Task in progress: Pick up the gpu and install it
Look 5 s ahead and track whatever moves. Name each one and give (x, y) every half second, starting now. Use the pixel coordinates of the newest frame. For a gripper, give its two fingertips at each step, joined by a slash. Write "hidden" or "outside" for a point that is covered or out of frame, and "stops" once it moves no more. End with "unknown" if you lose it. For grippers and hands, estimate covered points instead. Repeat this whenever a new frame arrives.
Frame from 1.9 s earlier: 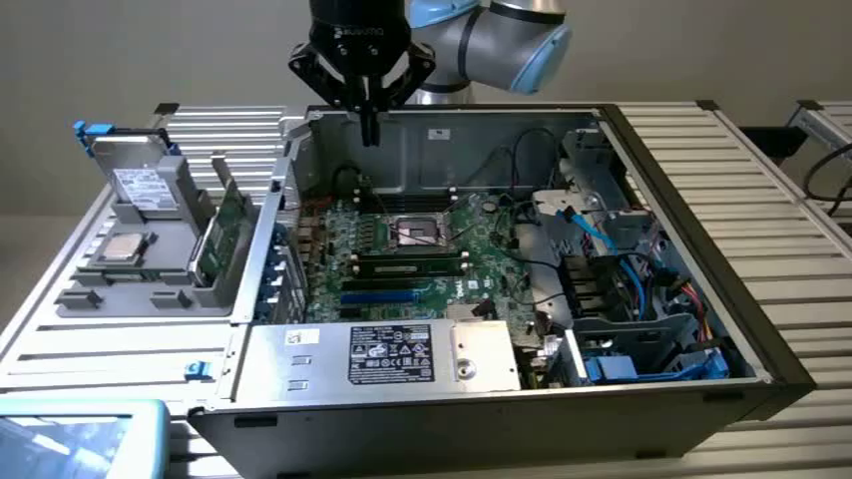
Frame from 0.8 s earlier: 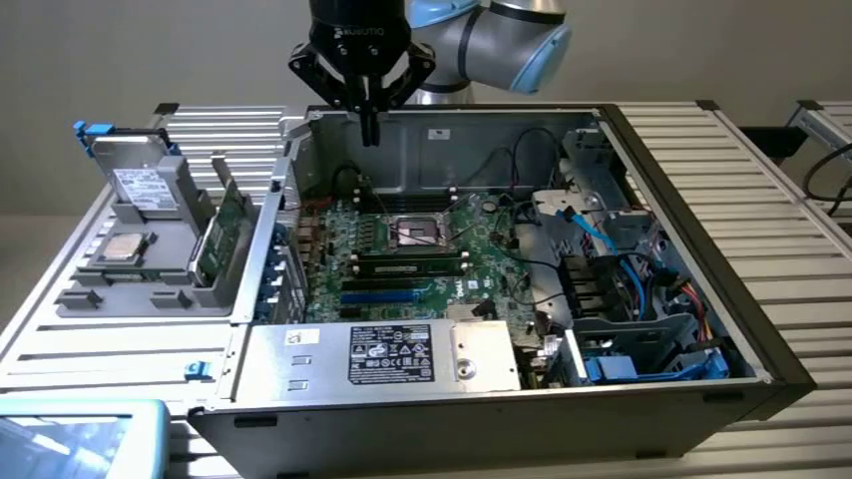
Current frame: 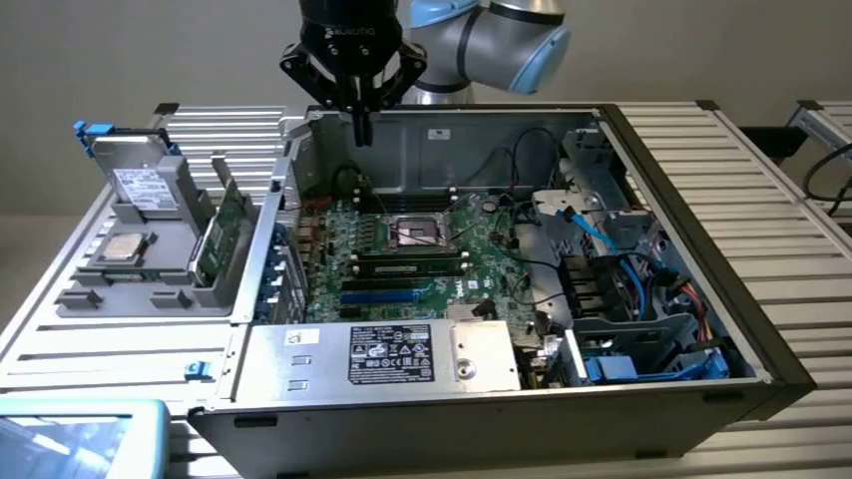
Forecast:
gripper: (363, 139)/(361, 139) (343, 140)/(341, 140) (321, 140)/(319, 140) (298, 141)/(296, 141) (276, 142)/(274, 142) (253, 143)/(251, 143) (230, 144)/(229, 144) (207, 145)/(206, 145) (185, 146)/(183, 146) (175, 145)/(174, 145) (175, 145)/(173, 145)

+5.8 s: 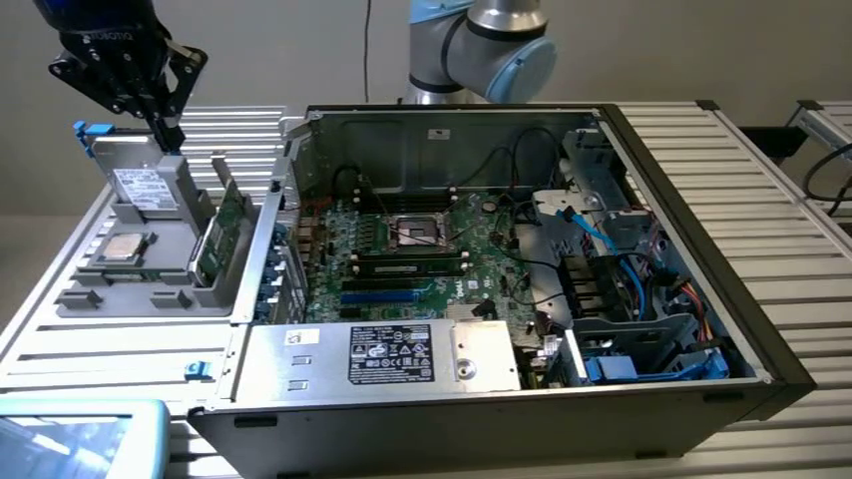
gripper: (175, 145)/(173, 145) (179, 145)/(169, 145) (186, 145)/(162, 145) (183, 150)/(156, 150) (182, 157)/(155, 157) (184, 160)/(157, 160) (184, 164)/(158, 164) (190, 170)/(157, 170) (193, 177)/(161, 177) (196, 182)/(164, 182) (200, 186)/(168, 186)

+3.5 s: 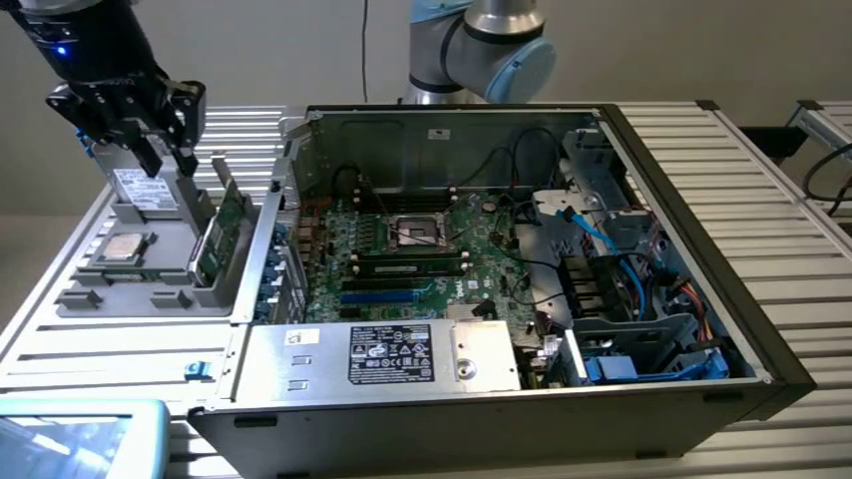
gripper: (190, 170)/(157, 170) (193, 177)/(161, 177) (196, 182)/(164, 182) (200, 186)/(168, 186) (200, 187)/(169, 187) (200, 193)/(169, 193) (201, 197)/(171, 196) (204, 202)/(174, 202) (206, 207)/(176, 207) (205, 215)/(175, 215) (210, 220)/(180, 220)

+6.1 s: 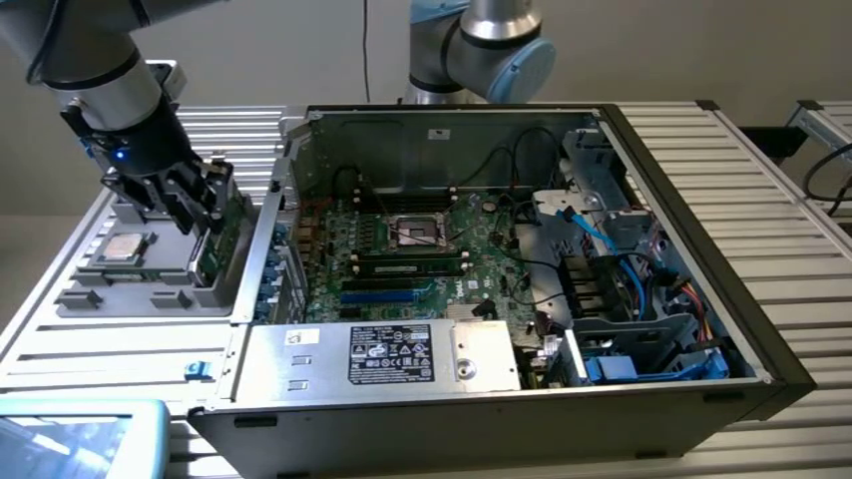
gripper: (219, 228)/(190, 228) (222, 232)/(193, 232) (225, 235)/(197, 235) (227, 236)/(200, 236) (229, 238)/(202, 238) (230, 239)/(203, 239) (231, 240)/(204, 240) (231, 240)/(206, 240) (226, 241)/(211, 241) (226, 241)/(211, 241) (221, 232)/(206, 232)

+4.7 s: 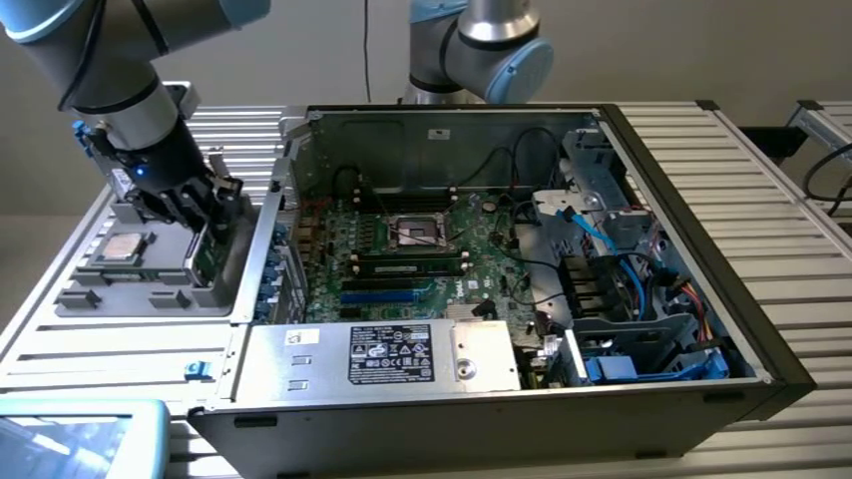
green graphics card: (216, 233) (208, 225) (201, 215) (194, 204) (188, 190) (182, 175) (177, 160) (173, 144) (177, 129) (185, 119) (197, 113)
gripper: (224, 238)/(209, 238) (219, 227)/(203, 227) (212, 216)/(196, 216) (206, 203)/(189, 203) (199, 190)/(182, 190) (195, 175)/(177, 175) (192, 159)/(173, 159) (188, 142)/(169, 141) (193, 123)/(173, 123) (199, 111)/(178, 110) (214, 105)/(192, 104)

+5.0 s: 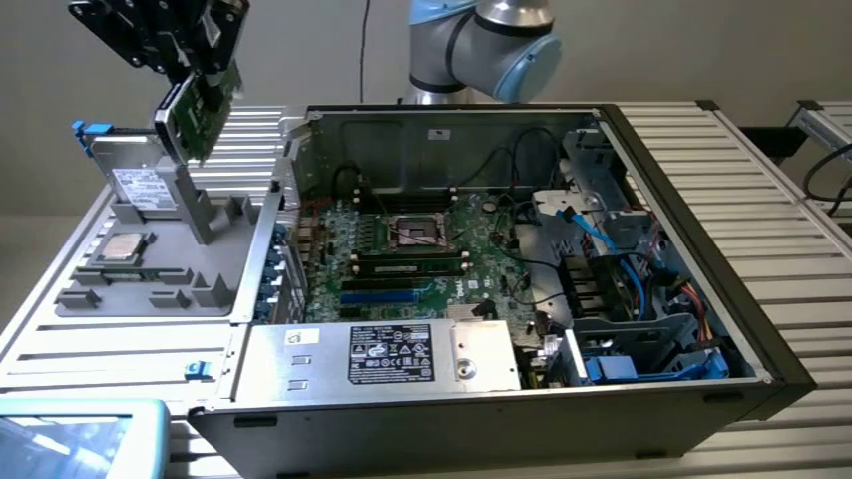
green graphics card: (197, 113) (219, 113) (241, 113) (263, 113) (283, 114) (301, 115) (319, 116) (337, 117) (354, 118) (371, 121) (383, 122)
gripper: (214, 105)/(192, 104) (236, 103)/(214, 102) (258, 103)/(237, 102) (281, 103)/(260, 102) (300, 103)/(278, 102) (317, 103)/(296, 102) (335, 105)/(314, 104) (353, 107)/(332, 106) (369, 111)/(348, 109) (384, 114)/(364, 113) (395, 117)/(375, 116)

